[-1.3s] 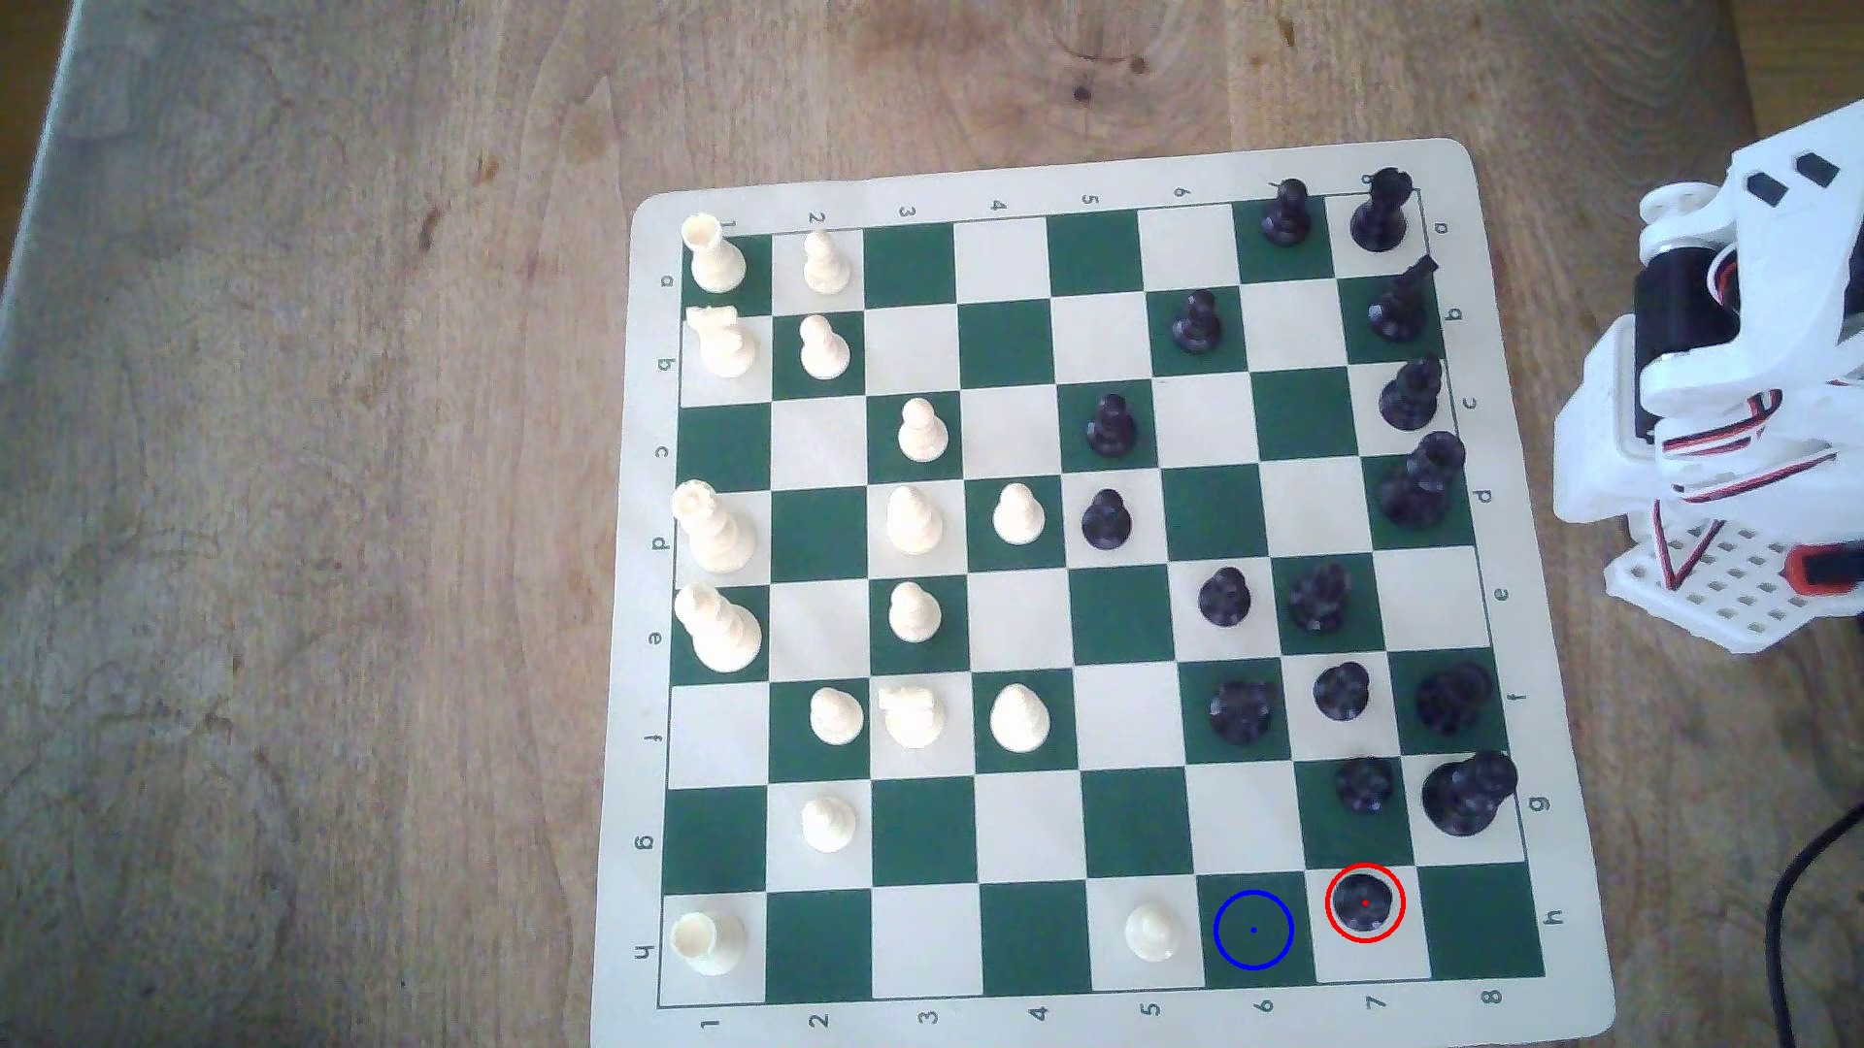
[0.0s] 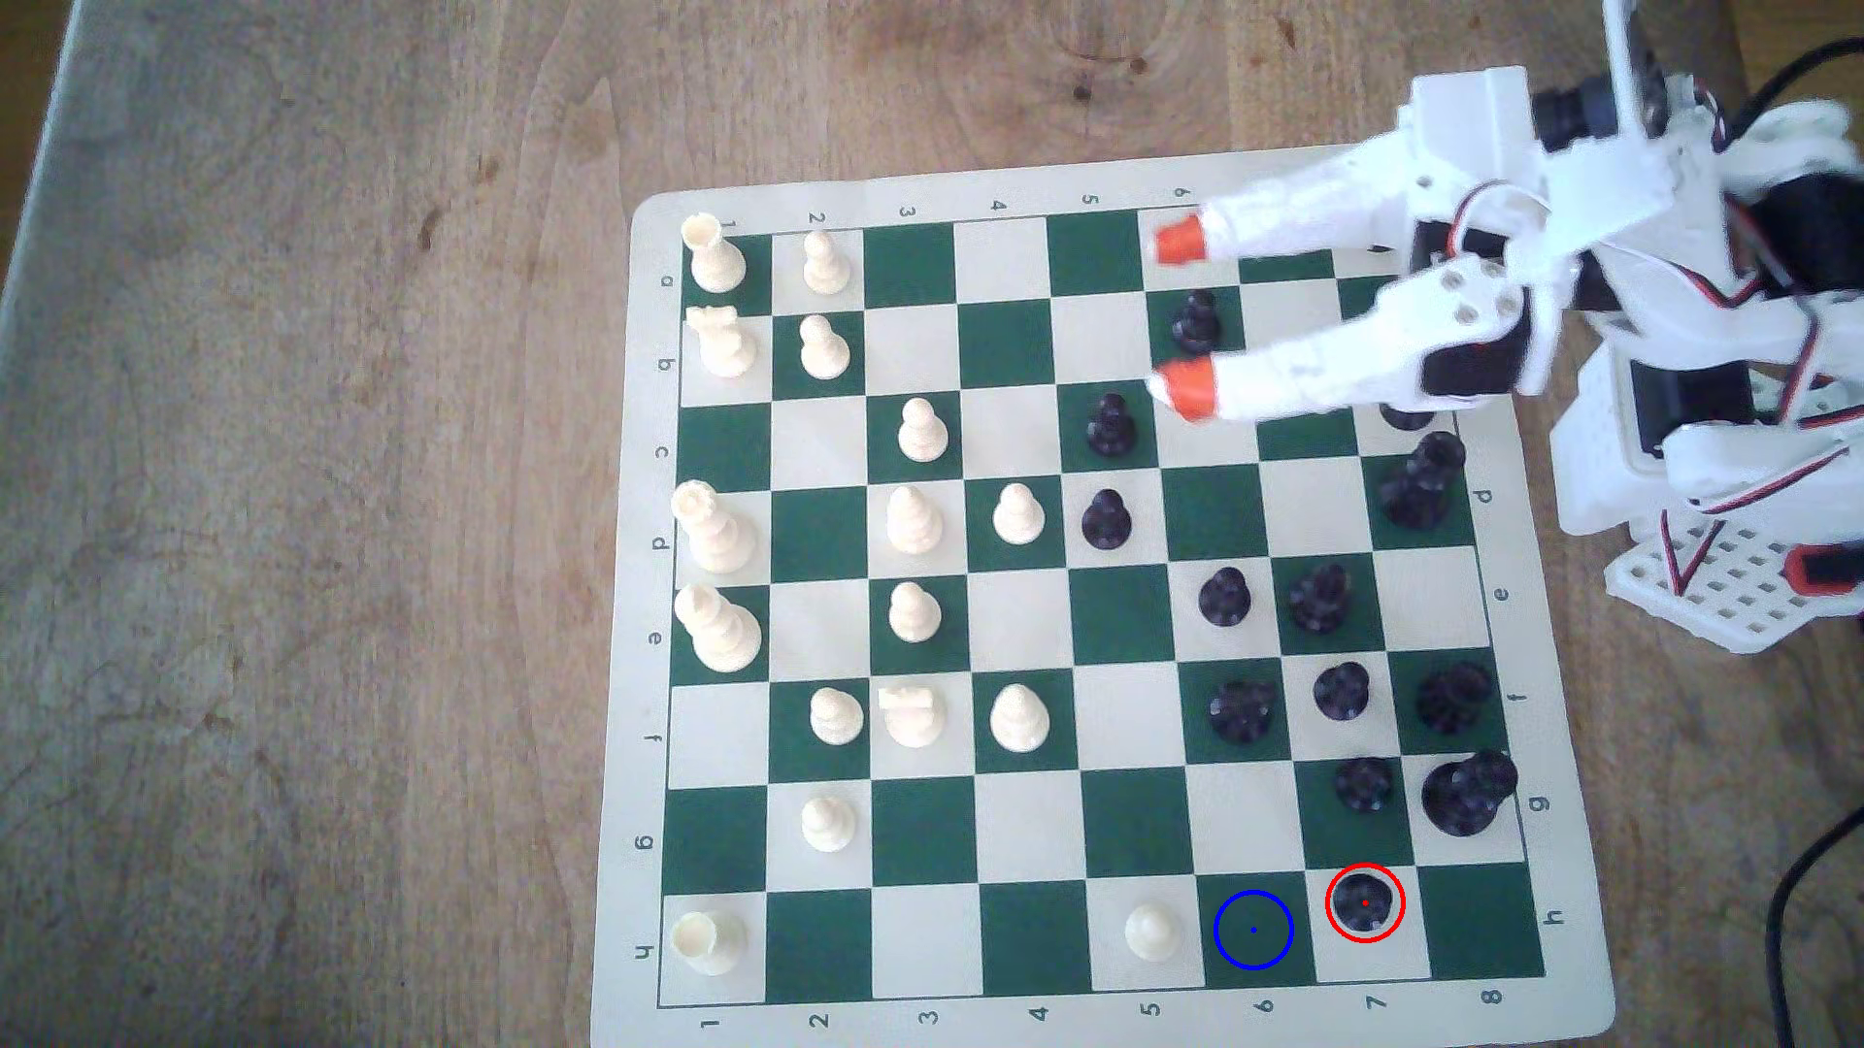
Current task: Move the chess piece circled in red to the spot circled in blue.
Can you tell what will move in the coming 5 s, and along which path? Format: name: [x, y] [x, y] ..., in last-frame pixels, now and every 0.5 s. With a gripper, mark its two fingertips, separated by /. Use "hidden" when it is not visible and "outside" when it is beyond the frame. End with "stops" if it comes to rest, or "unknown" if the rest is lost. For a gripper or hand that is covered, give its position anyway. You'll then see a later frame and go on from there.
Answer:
gripper: [1157, 274]/[1159, 360] [1358, 645]/[1406, 708] [1370, 780]/[1415, 817] [1360, 869]/[1409, 908] [1343, 893]/[1381, 923] [1343, 911]/[1363, 926] [1347, 915]/[1384, 944] [1348, 911]/[1386, 941] [1343, 899]/[1373, 923] [1356, 885]/[1372, 897] [1272, 932]/[1287, 947]

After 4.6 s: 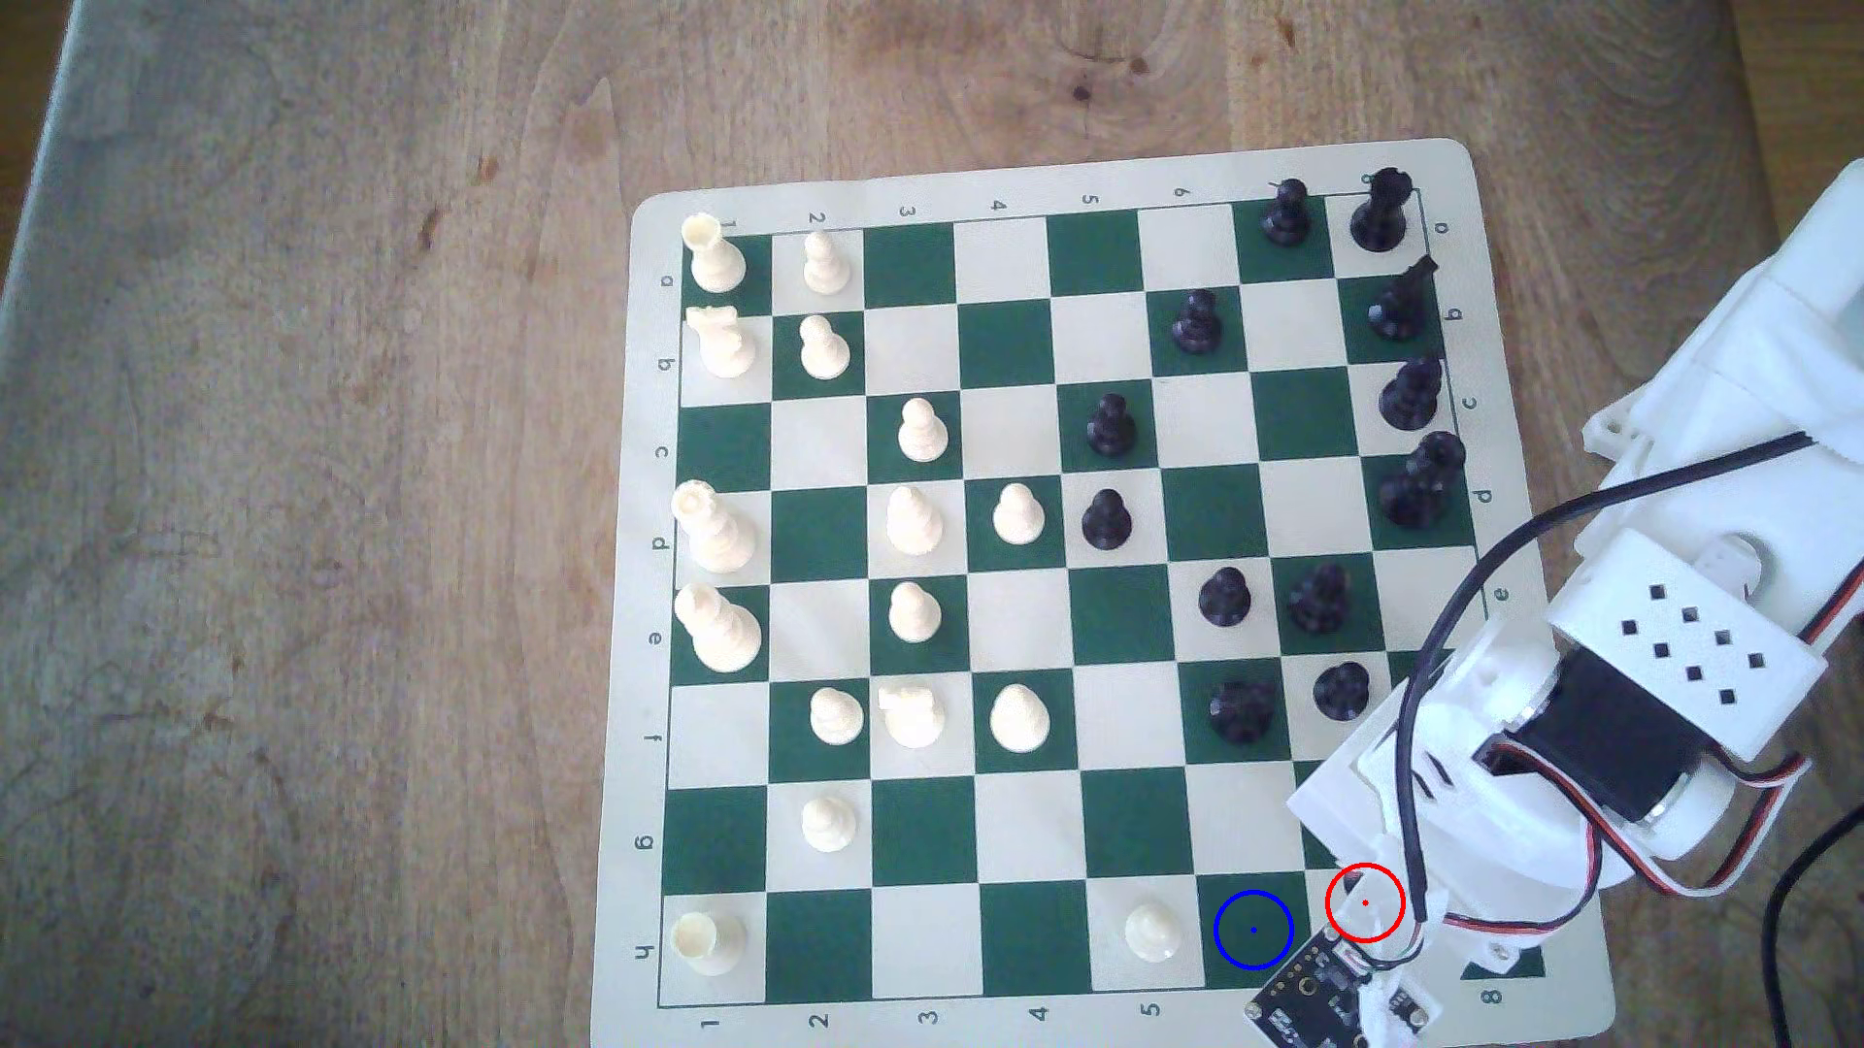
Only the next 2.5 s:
gripper: [1360, 884]/[1376, 898] [1266, 922]/[1281, 937] [1234, 926]/[1248, 941] [1234, 925]/[1250, 941] [1247, 936]/[1299, 987] [1243, 919]/[1299, 974]

